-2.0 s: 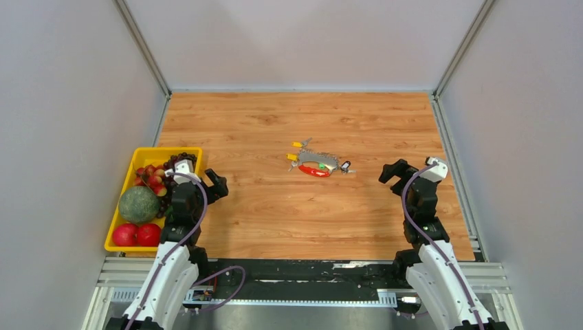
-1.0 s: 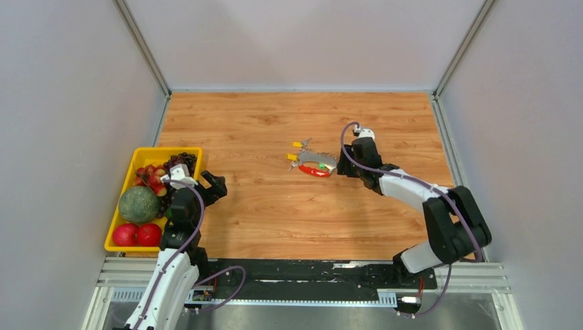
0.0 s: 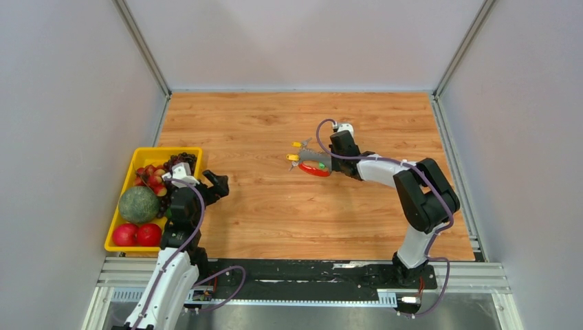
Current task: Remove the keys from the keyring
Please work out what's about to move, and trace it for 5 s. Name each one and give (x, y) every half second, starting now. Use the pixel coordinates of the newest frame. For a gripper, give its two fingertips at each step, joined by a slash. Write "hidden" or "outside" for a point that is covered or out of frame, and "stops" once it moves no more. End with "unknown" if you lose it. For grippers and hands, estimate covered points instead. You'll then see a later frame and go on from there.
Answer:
red-handled keyring with tagged keys: (315, 161) (309, 164) (308, 168) (309, 171) (309, 171) (309, 168) (304, 171) (304, 189) (303, 189) (299, 183) (298, 181)
robot's left gripper: (205, 185)/(225, 176) (237, 177)/(254, 179) (262, 174)/(278, 189) (277, 170)/(294, 190) (290, 167)/(307, 187) (307, 164)/(307, 164) (299, 170)/(299, 170) (299, 185)/(299, 185) (300, 186)/(300, 186) (294, 181)/(294, 181) (294, 180)/(294, 180)
robot's right gripper: (337, 163)/(337, 163) (324, 156)/(324, 156) (316, 151)/(316, 151) (316, 149)/(316, 149) (316, 149)/(316, 149) (316, 150)/(320, 150) (323, 173)/(337, 167) (323, 185)/(329, 175) (318, 191)/(322, 183) (307, 197)/(310, 189) (300, 190)/(304, 183)

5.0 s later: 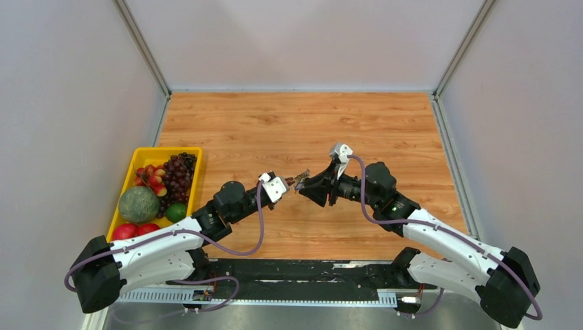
red-handled keyring with tagged keys: (298, 181) (300, 184) (304, 195) (305, 201) (305, 198) (303, 200) (306, 186) (315, 168) (312, 170) stops
robot's left gripper: (294, 180)/(294, 180) (295, 182)/(295, 182) (302, 193)/(302, 193) (302, 196)/(302, 196) (301, 196)/(301, 196) (301, 196)/(302, 199) (286, 170)/(298, 191) (290, 169)/(303, 189) (305, 167)/(316, 187) (309, 163)/(319, 183) (310, 168)/(314, 175)
robot's right gripper: (299, 190)/(303, 183) (306, 192)/(311, 181) (311, 186)/(316, 173) (313, 197)/(316, 183) (311, 202)/(313, 192) (313, 202)/(313, 201) (317, 183)/(317, 182) (319, 174)/(320, 173) (317, 177)/(318, 176) stops

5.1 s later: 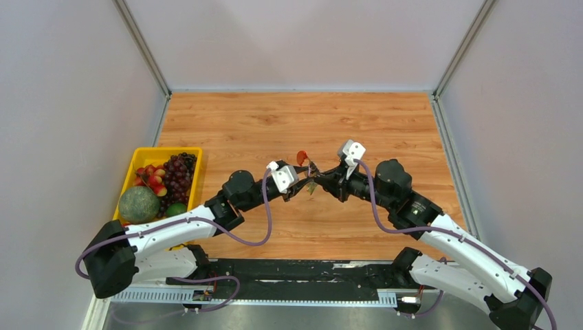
red-handled keyring with tagged keys: (309, 170) (309, 170) (311, 170) (312, 170) (313, 168) (315, 166) (316, 165) (315, 167) (315, 169) (313, 183) (311, 197)

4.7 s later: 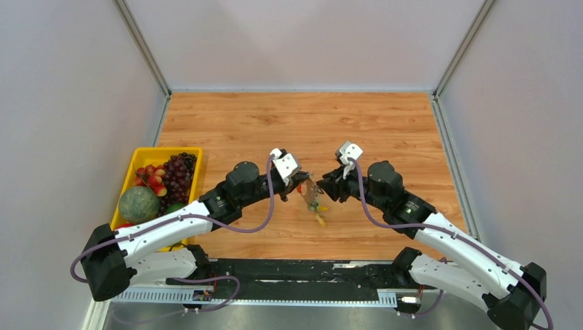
red-handled keyring with tagged keys: (312, 196) (311, 197) (298, 198) (299, 202) (296, 198) (292, 201) (290, 199) (286, 193) (286, 195) (290, 198) (291, 198)
robot's left gripper: (309, 175)/(309, 175) (307, 181)/(307, 181) (298, 182)/(298, 182) (292, 186)/(292, 186) (291, 186)/(291, 186) (287, 189)/(287, 189) (284, 181)/(284, 181) (281, 173)/(281, 173) (285, 174)/(285, 174) (288, 177)/(288, 177) (288, 179)/(288, 179)
robot's right gripper: (317, 183)/(322, 177) (315, 192)/(319, 186) (311, 191)/(314, 185) (309, 190)/(312, 184) (307, 195)/(309, 190) (301, 198)/(302, 194) (299, 180)/(300, 175) (294, 172)/(294, 166) (292, 181)/(291, 174) (290, 185)/(289, 177) (291, 183)/(290, 182)

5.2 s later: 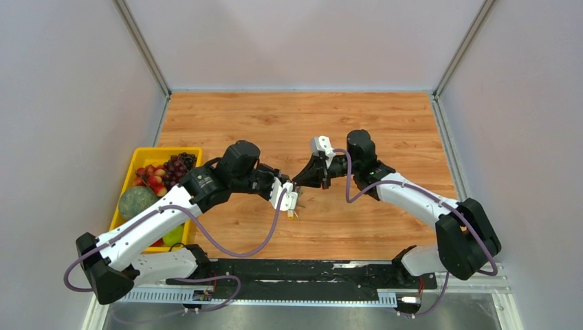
robot's right gripper: (291, 182)/(291, 182) (295, 179)/(295, 179) (298, 185)/(297, 176) (293, 186)/(292, 177) (290, 181)/(290, 181) (291, 178)/(291, 178) (298, 173)/(298, 168) (295, 186)/(294, 177) (291, 188)/(290, 180) (301, 180)/(303, 172) (298, 188)/(299, 182)

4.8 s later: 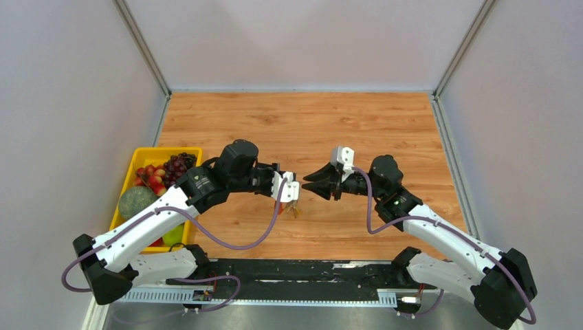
robot's right gripper: (302, 185)/(303, 178) (293, 187)/(294, 182) (287, 186)/(288, 181) (289, 184)/(292, 175) (289, 183)/(291, 179) (286, 187)/(286, 184) (285, 188)/(286, 184) (293, 183)/(295, 177) (292, 183)/(294, 174) (290, 189)/(290, 182) (290, 190)/(290, 183)

